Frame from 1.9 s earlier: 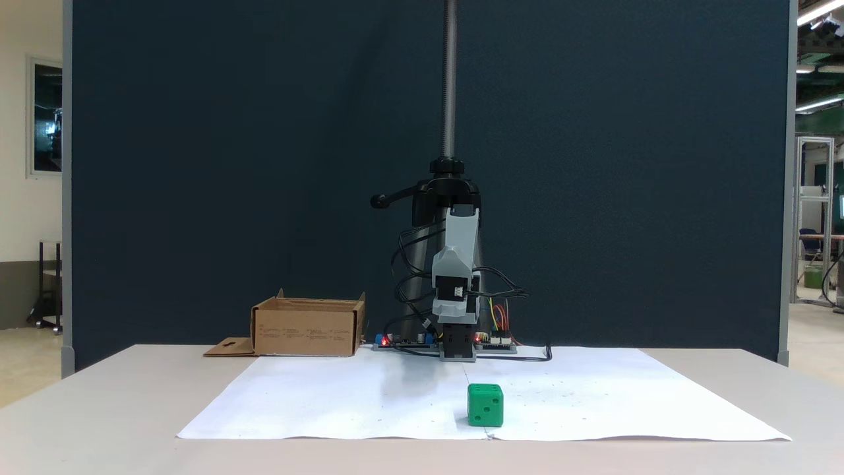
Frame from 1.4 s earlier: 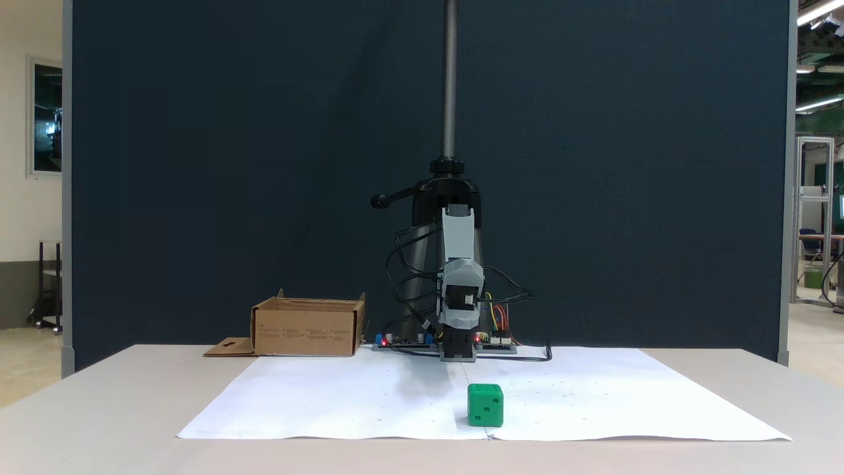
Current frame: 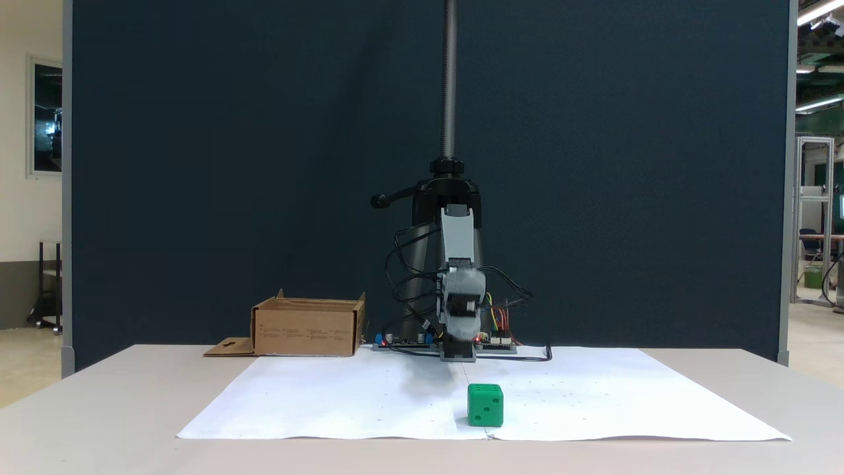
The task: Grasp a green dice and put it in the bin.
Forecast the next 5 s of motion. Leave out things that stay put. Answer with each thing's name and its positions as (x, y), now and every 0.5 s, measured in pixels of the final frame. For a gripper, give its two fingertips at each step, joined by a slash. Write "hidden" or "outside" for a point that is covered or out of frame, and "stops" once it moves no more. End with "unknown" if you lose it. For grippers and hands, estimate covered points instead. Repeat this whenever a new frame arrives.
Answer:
gripper: (470, 266)/(469, 309) (471, 297)/(468, 333) (471, 291)/(468, 317) (472, 310)/(470, 323) (475, 323)/(473, 330) (476, 325)/(475, 333) (479, 350)/(478, 354) (484, 390)/(482, 386) (486, 401)/(484, 394) (490, 407)/(488, 399) (495, 419)/(492, 408)

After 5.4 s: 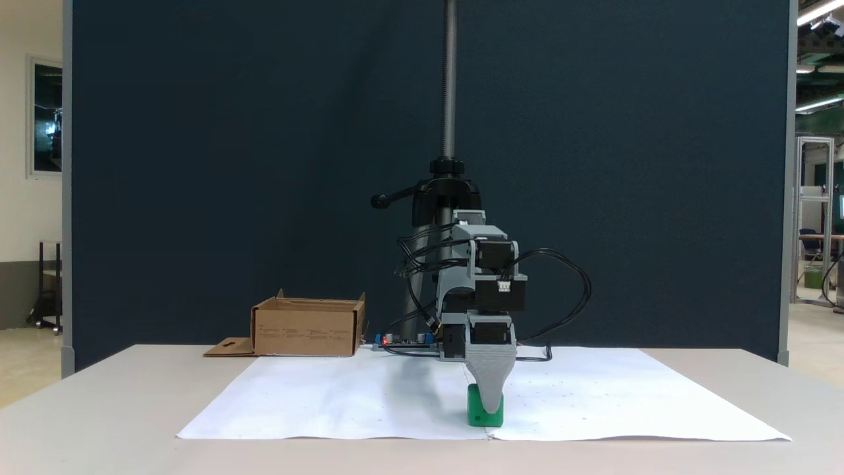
green dice: (485, 405) (485, 405) (485, 405) (485, 405) (485, 405) (483, 404) (463, 376) (366, 279) (312, 256) (296, 272) (304, 296)
gripper: (496, 423)/(493, 411) (496, 429)/(493, 416) (492, 436)/(490, 423) (490, 440)/(488, 427) (483, 440)/(483, 429) (480, 436)/(480, 429) (456, 405)/(460, 402) (326, 264)/(342, 275) (258, 248)/(275, 259) (265, 262)/(281, 270) (275, 296)/(292, 300)

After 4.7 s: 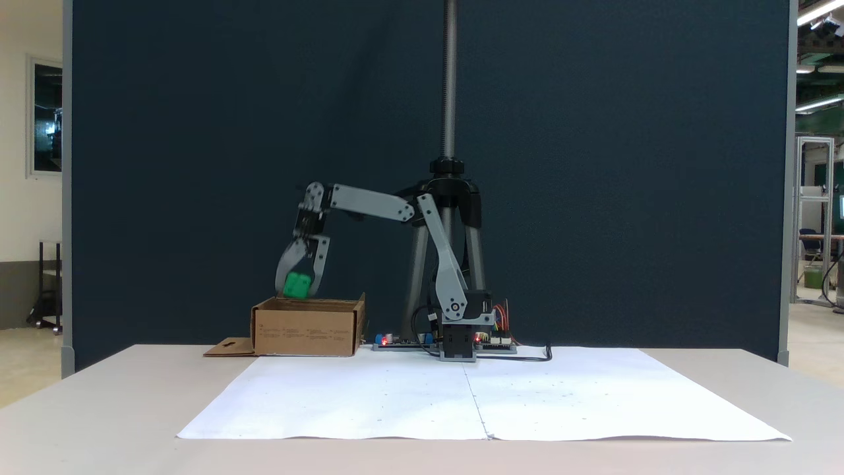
green dice: (297, 285) (309, 303) hidden hidden hidden hidden hidden hidden hidden hidden hidden
gripper: (268, 282)/(284, 288) (279, 303)/(297, 306) (269, 294)/(300, 300) (247, 210)/(271, 233) (296, 235)/(320, 263) (431, 326)/(436, 346) (457, 316)/(457, 347) (464, 301)/(463, 339) (470, 259)/(469, 302) (470, 252)/(469, 294) (469, 250)/(468, 295)

